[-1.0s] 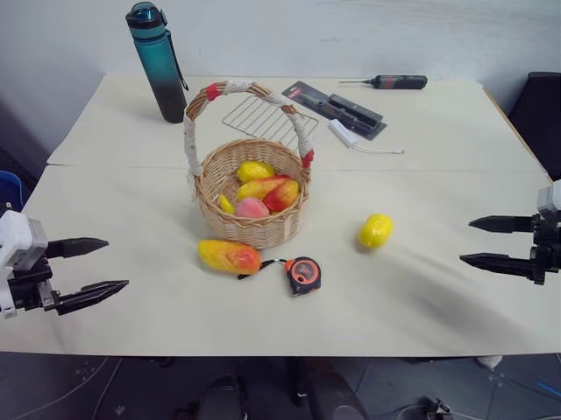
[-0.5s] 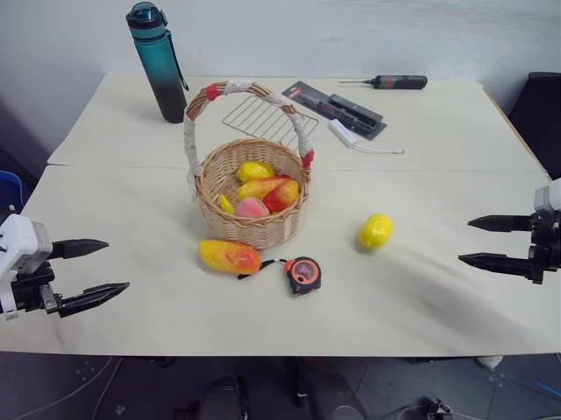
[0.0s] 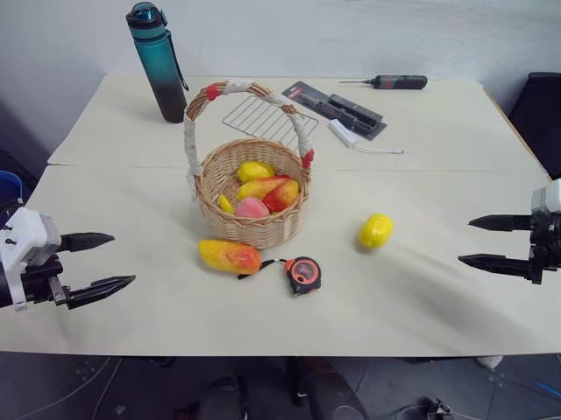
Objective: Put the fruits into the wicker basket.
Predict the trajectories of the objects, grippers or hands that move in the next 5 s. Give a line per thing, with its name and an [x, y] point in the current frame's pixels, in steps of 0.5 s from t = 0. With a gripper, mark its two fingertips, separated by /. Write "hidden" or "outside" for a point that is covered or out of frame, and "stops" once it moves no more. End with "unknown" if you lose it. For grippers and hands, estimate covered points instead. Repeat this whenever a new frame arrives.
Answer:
orange and black tape measure: [302, 275] [302, 275] [302, 275] [303, 275] [429, 246] [469, 267] [464, 261] stops
yellow-red mango: [231, 256] [231, 256] [231, 256] [231, 256] [231, 256] [231, 256] [231, 256] [234, 252] [240, 245] [243, 188] [242, 187]
left gripper: [115, 238]/[136, 276] [165, 242]/[175, 289] [221, 249]/[219, 306] [224, 247]/[222, 304] [258, 226]/[258, 285] [270, 218]/[268, 275] [210, 230]/[208, 282] [205, 230]/[202, 277] [220, 223]/[218, 266] [228, 171]/[229, 211] [233, 183]/[234, 230]
right gripper: [468, 223]/[458, 258] [388, 234]/[387, 273] [295, 252]/[305, 294] [293, 258]/[301, 294] [422, 230]/[414, 265] [458, 257]/[443, 270] [447, 220]/[427, 253] [421, 214]/[408, 259] [405, 218]/[395, 268] [394, 208]/[384, 261] [400, 217]/[384, 256]

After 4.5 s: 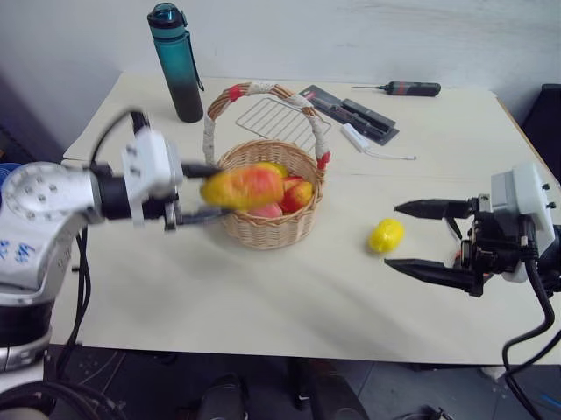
yellow-red mango: [243, 188] [242, 187] [242, 186] [242, 186] [242, 186] [241, 185] [237, 184] [235, 183] [235, 183] [239, 179] [277, 172]
yellow lemon: [375, 231] [375, 231] [375, 231] [374, 231] [366, 229] [337, 215] [286, 193] [255, 182] [255, 182] [260, 179] [298, 181]
wicker basket: [252, 186] [252, 186] [252, 186] [252, 186] [252, 186] [252, 186] [252, 186] [252, 186] [252, 186] [258, 182] [298, 178]
left gripper: [228, 171]/[229, 211] [233, 183]/[234, 230] [237, 194]/[239, 250] [242, 197]/[244, 257] [243, 194]/[246, 254] [230, 190]/[240, 246] [218, 180]/[234, 233] [212, 167]/[231, 219] [212, 160]/[230, 211] [215, 156]/[234, 207] [221, 156]/[240, 206]
right gripper: [394, 208]/[384, 261] [400, 217]/[384, 256] [406, 226]/[384, 252] [403, 226]/[378, 238] [381, 226]/[360, 234] [348, 211]/[328, 224] [303, 186]/[279, 210] [311, 170]/[286, 200] [343, 157]/[316, 181] [313, 146]/[293, 158] [358, 152]/[344, 159]

